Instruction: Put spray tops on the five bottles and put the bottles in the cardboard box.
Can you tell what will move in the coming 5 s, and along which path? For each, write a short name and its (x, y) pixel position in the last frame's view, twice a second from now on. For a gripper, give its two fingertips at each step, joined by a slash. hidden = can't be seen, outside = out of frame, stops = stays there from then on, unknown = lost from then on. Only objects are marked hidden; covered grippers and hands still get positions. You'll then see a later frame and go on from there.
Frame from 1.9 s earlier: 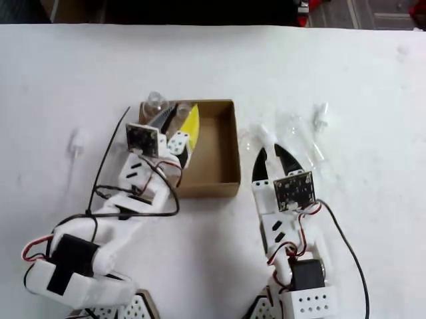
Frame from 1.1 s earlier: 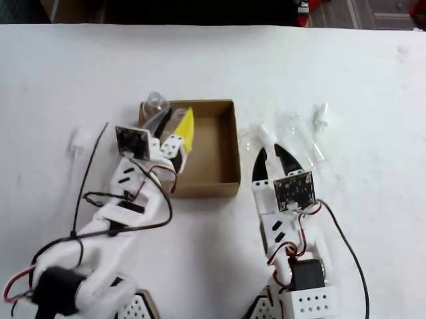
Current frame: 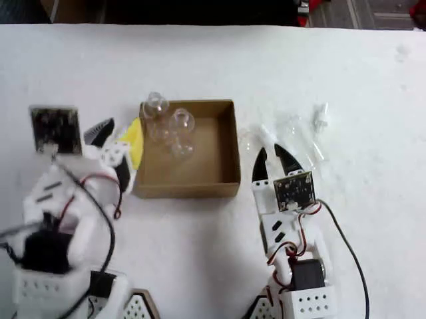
left gripper: (113, 118)/(138, 118) (108, 126)/(135, 127) (103, 134)/(132, 136) (101, 142)/(131, 145) (104, 151)/(134, 154) (95, 146)/(124, 152) (95, 130)/(125, 133) (103, 131)/(131, 136) (104, 136)/(132, 142) (107, 140)/(134, 145) (108, 146)/(134, 152)

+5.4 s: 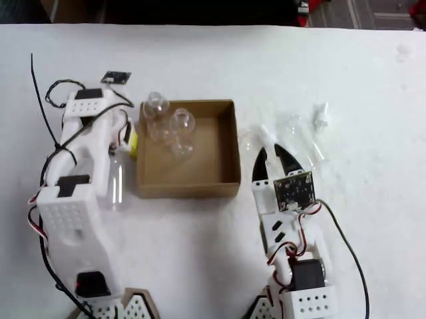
clear plastic bottle: (114, 178) (116, 177) (109, 174) (109, 164) (110, 158) (115, 166) (119, 182) (128, 175) (129, 161) (154, 151) (158, 148)
left gripper: (108, 152)/(134, 157) (109, 144)/(136, 149) (108, 146)/(124, 150) (104, 135)/(118, 139) (100, 126)/(115, 128) (107, 122)/(124, 122) (111, 132)/(130, 132) (111, 130)/(130, 131) (104, 123)/(124, 124) (133, 120)/(152, 124) (139, 122)/(157, 125)

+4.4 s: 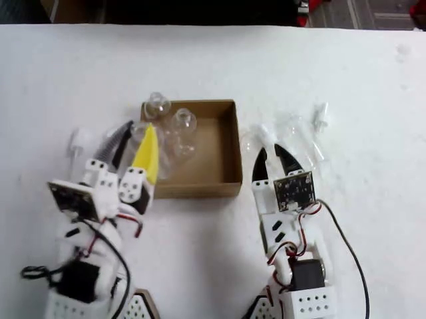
clear plastic bottle: (153, 152) (157, 149) (159, 154) (159, 164) (160, 167) stops
left gripper: (132, 120)/(151, 124) (138, 122)/(156, 125) (143, 132)/(161, 135) (148, 146)/(164, 149) (149, 150)/(165, 153) (150, 153)/(170, 157) (148, 154)/(180, 160) (135, 142)/(169, 147) (121, 130)/(159, 133) (100, 137)/(141, 140) (91, 138)/(129, 138)

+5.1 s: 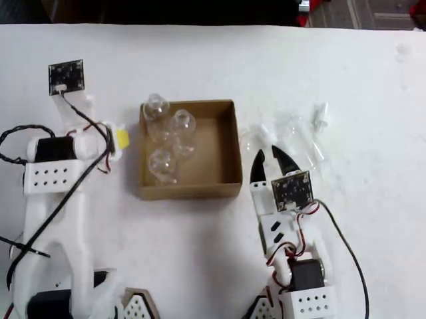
clear plastic bottle: (302, 140) (302, 140) (302, 140) (302, 140) hidden (302, 140) (303, 141) (304, 142) (309, 143) (312, 123) (314, 105)
white spray top: (268, 139) (268, 139) (268, 139) hidden (268, 139) (268, 139) (268, 139) (268, 139) (276, 144) (285, 151) (287, 153)
right gripper: (261, 149)/(272, 145) (252, 154)/(264, 148) (244, 158)/(256, 150) (220, 145)/(234, 138) (247, 123)/(263, 116) (276, 113)/(293, 107) (280, 121)/(297, 114) (282, 126)/(299, 118) (288, 125)/(301, 119) (303, 100)/(316, 98) (310, 76)/(325, 76)

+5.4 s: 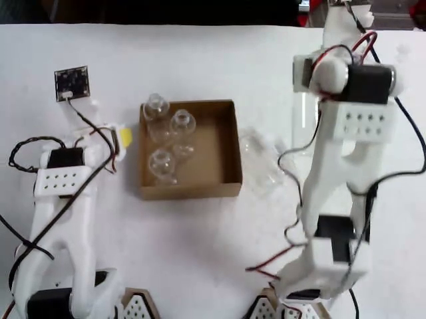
clear plastic bottle: (306, 112) (289, 130) (263, 117) (238, 105) (216, 97) (214, 106) (214, 112) (215, 117) stops
right gripper: (304, 72)/(319, 72) (288, 72)/(304, 69) (263, 68)/(278, 65) (238, 64)/(253, 61) (216, 62)/(230, 58) (213, 72)/(226, 68) (212, 82)/(225, 79) (208, 95)/(221, 90) (207, 97)/(220, 92) (208, 97)/(221, 91) (211, 97)/(232, 87)

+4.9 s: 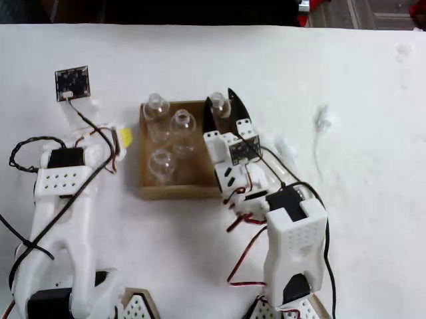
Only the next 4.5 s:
clear plastic bottle: (261, 161) hidden hidden (261, 161) (261, 161) (261, 161) (261, 161) (262, 161) (267, 157) (273, 152)
right gripper: (208, 97)/(229, 88) (219, 95)/(242, 86) (251, 91)/(275, 83) (349, 80)/(367, 79) (366, 83)/(374, 84) (320, 107)/(334, 107) (275, 132)/(293, 130) (257, 147)/(276, 144) (267, 147)/(284, 145) (278, 131)/(294, 130)

